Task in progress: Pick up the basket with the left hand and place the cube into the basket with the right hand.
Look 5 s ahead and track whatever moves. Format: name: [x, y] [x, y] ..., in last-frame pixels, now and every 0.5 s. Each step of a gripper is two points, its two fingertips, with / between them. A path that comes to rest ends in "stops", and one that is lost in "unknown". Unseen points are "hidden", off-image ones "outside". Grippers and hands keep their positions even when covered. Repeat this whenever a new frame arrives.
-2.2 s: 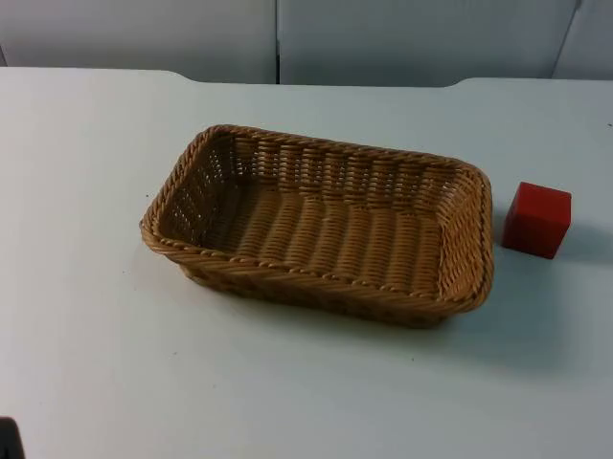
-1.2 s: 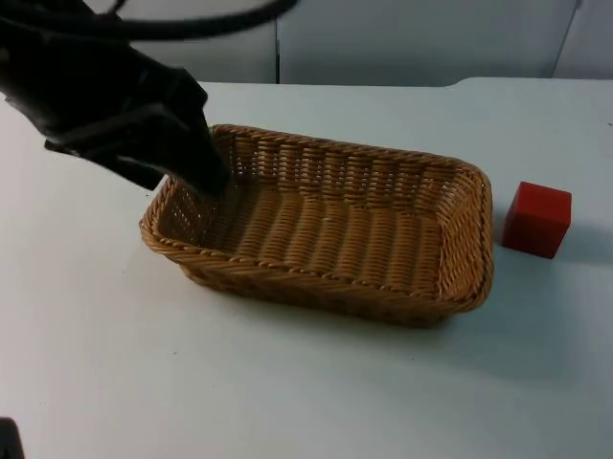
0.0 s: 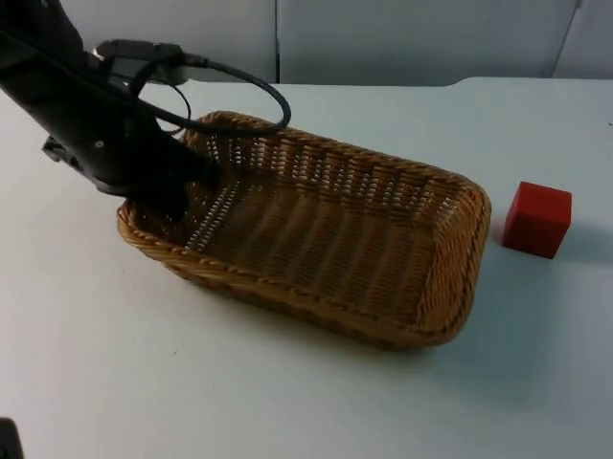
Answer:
brown wicker basket: [308, 231] [284, 142] [276, 137] [268, 133] [264, 131] [263, 130] [262, 130] [262, 130] [262, 130] [262, 130] [266, 135]
red cube: [537, 220] [537, 220] [537, 220] [537, 220] [537, 220] [537, 220] [537, 220] [537, 220] [537, 220] [541, 217] [505, 183]
robot's left gripper: [169, 209]/[181, 211] [141, 114]/[152, 112] [124, 115]/[136, 113] stops
robot's right gripper: outside outside outside outside outside outside outside outside [553, 191]/outside [522, 226]/[600, 218] [530, 184]/[575, 180]

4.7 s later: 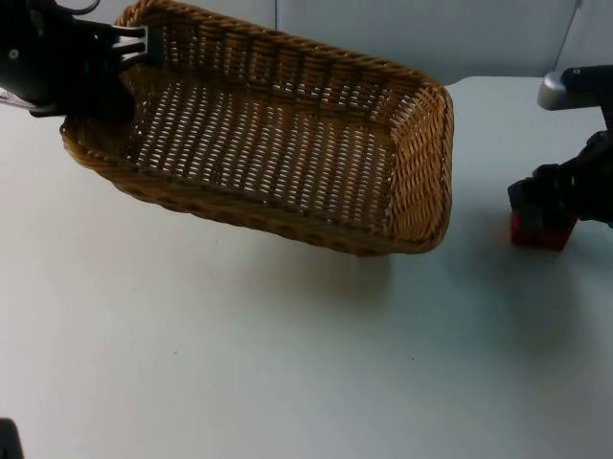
brown wicker basket: [262, 130] [269, 139] [275, 147] [282, 156] [286, 201] [291, 245] [295, 281] stops
red cube: [544, 214] [479, 162] [414, 110] [350, 58] [369, 147] [389, 236] [397, 310] stops
robot's left gripper: [123, 112]/[135, 110] [123, 112]/[135, 110] [123, 112]/[135, 110] [136, 133]/[148, 130] [156, 153]/[167, 150] [153, 161]/[187, 150] [148, 152]/[184, 141] [142, 203]/[176, 199] [121, 203]/[155, 205] [133, 49]/[134, 50] outside
robot's right gripper: [529, 224]/[582, 219] [538, 125]/[585, 122] outside [335, 41]/[385, 24] [311, 154]/[365, 141] outside outside outside outside outside outside

